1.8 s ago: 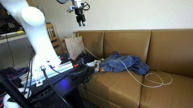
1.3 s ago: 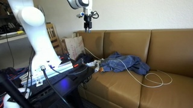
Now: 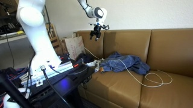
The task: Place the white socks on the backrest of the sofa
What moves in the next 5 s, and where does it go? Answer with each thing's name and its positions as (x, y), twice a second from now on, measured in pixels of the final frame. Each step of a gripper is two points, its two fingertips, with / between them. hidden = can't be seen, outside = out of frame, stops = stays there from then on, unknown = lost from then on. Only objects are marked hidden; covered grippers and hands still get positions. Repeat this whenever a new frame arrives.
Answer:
gripper: (96, 41)/(91, 40) (94, 48)/(89, 47) (93, 48)/(88, 46) (93, 48)/(88, 47) (96, 49)/(91, 48) (95, 49)/(91, 48) (94, 50)/(91, 48) (93, 51)/(91, 49) (94, 50)/(92, 48) (97, 49)/(96, 47) (95, 55)/(94, 54)

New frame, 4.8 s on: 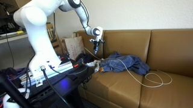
white socks: (95, 64) (95, 64) (95, 64) (95, 64) (95, 64) (95, 65) (95, 65) (96, 64) (98, 59) (100, 55) (102, 52)
gripper: (96, 54)/(94, 53) (96, 55)/(94, 54) (96, 55)/(94, 54) (95, 55)/(93, 54) (95, 51)/(94, 50) (95, 62)/(96, 61) (96, 67)/(97, 66) (96, 67)/(97, 66) (98, 67)/(98, 67) (101, 56)/(101, 55) (101, 50)/(100, 49)

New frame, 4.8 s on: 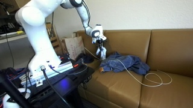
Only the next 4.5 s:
white socks: (102, 52) (102, 50) (96, 35) (94, 32) (93, 26) (94, 26) (97, 27) (102, 27) (105, 29) (103, 32)
gripper: (101, 50)/(101, 50) (101, 48)/(101, 47) (96, 33)/(96, 32) (94, 29)/(94, 28) (92, 18)/(92, 17) (94, 27)/(94, 26) (97, 29)/(96, 28) (102, 28)/(101, 24) (104, 31)/(103, 27) (100, 28)/(101, 24)

